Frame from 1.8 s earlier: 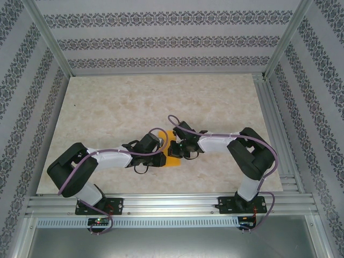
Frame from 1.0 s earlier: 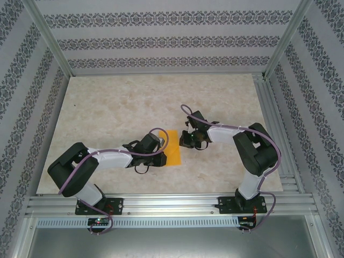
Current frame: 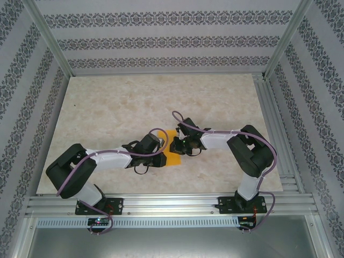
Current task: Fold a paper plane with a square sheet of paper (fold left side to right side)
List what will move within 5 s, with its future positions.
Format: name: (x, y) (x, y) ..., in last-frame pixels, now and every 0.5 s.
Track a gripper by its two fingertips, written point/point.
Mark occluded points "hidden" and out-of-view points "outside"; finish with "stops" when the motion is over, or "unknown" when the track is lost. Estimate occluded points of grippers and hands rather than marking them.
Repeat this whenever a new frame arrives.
robot's left gripper: (163, 162)/(165, 162) (165, 160)/(168, 160) (163, 163)/(166, 163) (161, 169)/(164, 169) (161, 161)/(164, 161) (163, 164)/(166, 164) (163, 164)/(166, 164) (163, 164)/(165, 164) (163, 164)/(166, 164) (162, 164)/(165, 164) (158, 166)/(161, 166)
robot's right gripper: (170, 152)/(171, 152) (171, 152)/(171, 152) (171, 152)/(172, 152) (171, 152)/(172, 152) (171, 152)/(172, 152) (172, 152)/(173, 152) (169, 156)/(170, 157) (166, 159)/(167, 159) (168, 157)/(169, 158) (175, 149)/(176, 149) (177, 146)/(177, 147)

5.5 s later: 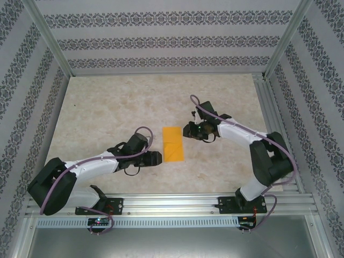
orange paper sheet: (173, 144) (173, 144) (173, 144) (173, 144) (173, 143) (179, 127) (181, 114) (178, 109) (175, 110) (155, 131) (162, 137)
robot's left gripper: (151, 161)/(160, 160) (161, 150)/(169, 148) (167, 148)/(168, 148) (166, 145)/(167, 144) (164, 146)/(166, 146) (151, 137)/(161, 134) (163, 124)/(169, 120) (173, 119)/(173, 118) (171, 119)/(171, 119) (153, 140)/(154, 140) (161, 144)/(163, 145)
robot's right gripper: (184, 135)/(188, 136) (190, 144)/(195, 145) (186, 146)/(191, 147) (176, 143)/(181, 146) (172, 143)/(175, 145) (177, 134)/(177, 134) (184, 112)/(184, 112) (182, 111)/(182, 111) (189, 110)/(193, 112) (217, 121)/(231, 127) (227, 128)/(241, 136)

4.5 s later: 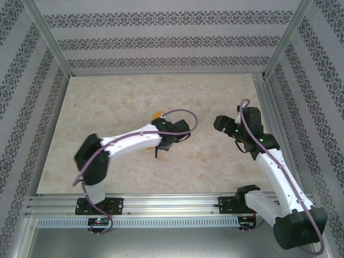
orange paper sheet: (155, 131) (162, 137) (167, 142) (167, 142) (167, 142) (167, 142) (168, 142) (168, 142) stops
robot's left gripper: (154, 139)/(154, 140) (161, 144)/(162, 145) (173, 149)/(182, 154) (146, 137)/(160, 134) (141, 143)/(155, 136) (146, 146)/(159, 140) (151, 143)/(162, 138) (156, 143)/(165, 139) (160, 143)/(166, 141) (160, 142)/(165, 140) (162, 140)/(164, 139)
robot's right gripper: (216, 121)/(230, 127) (227, 128)/(241, 136) (227, 132)/(241, 140) (189, 137)/(200, 142) (167, 137)/(174, 139) (170, 139)/(177, 141) (173, 139)/(179, 140) stops

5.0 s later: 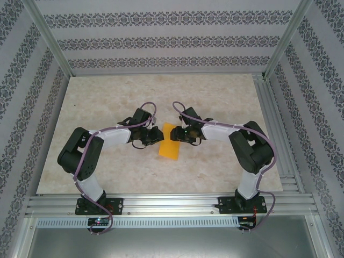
robot's left gripper: (162, 140)/(163, 139) (163, 141)/(164, 141) (164, 142)/(164, 141) (163, 142)/(164, 142) (163, 142)/(164, 142) (156, 138)/(163, 135) (168, 131)/(171, 130) (170, 135)/(172, 135) stops
robot's right gripper: (172, 138)/(180, 139) (173, 148)/(189, 144) (161, 167)/(171, 155) (160, 161)/(165, 154) (163, 156)/(163, 156) (166, 155)/(166, 155) (165, 157)/(165, 157) (166, 156)/(166, 156) (172, 151)/(172, 151) (178, 147)/(178, 147) (178, 148)/(178, 148)

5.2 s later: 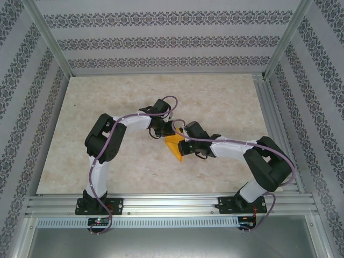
robot's left gripper: (172, 135)/(174, 135) (172, 135)/(174, 135) (173, 135)/(174, 135) (173, 135)/(174, 135) (173, 135)/(174, 135) (173, 135)/(175, 134) (164, 124)/(168, 124) (174, 143)/(178, 142) (174, 145)/(178, 144) (172, 148)/(175, 147) (172, 148)/(175, 147)
robot's right gripper: (180, 148)/(180, 148) (181, 149)/(181, 149) (180, 148)/(180, 148) (181, 148)/(181, 148) (182, 148)/(182, 148) (182, 149)/(182, 149) (182, 148)/(182, 148) (182, 148)/(182, 148) (181, 149)/(181, 149) (181, 148)/(181, 148) (183, 140)/(187, 140)

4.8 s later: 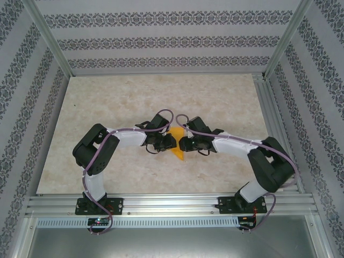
robot's left gripper: (172, 148)/(175, 147) (172, 148)/(175, 147) (172, 148)/(175, 147) (172, 148)/(175, 147) (172, 148)/(175, 147) (171, 146)/(174, 145) (158, 134)/(161, 133) (168, 140)/(171, 140) (170, 146)/(173, 146) stops
robot's right gripper: (181, 146)/(185, 145) (179, 153)/(182, 153) (175, 157)/(178, 158) (176, 158)/(178, 159) (178, 160)/(179, 160) (179, 160)/(179, 160) (179, 160)/(179, 160) (179, 160)/(180, 160) (179, 160)/(180, 160) (176, 154)/(177, 154) (174, 155)/(174, 155)

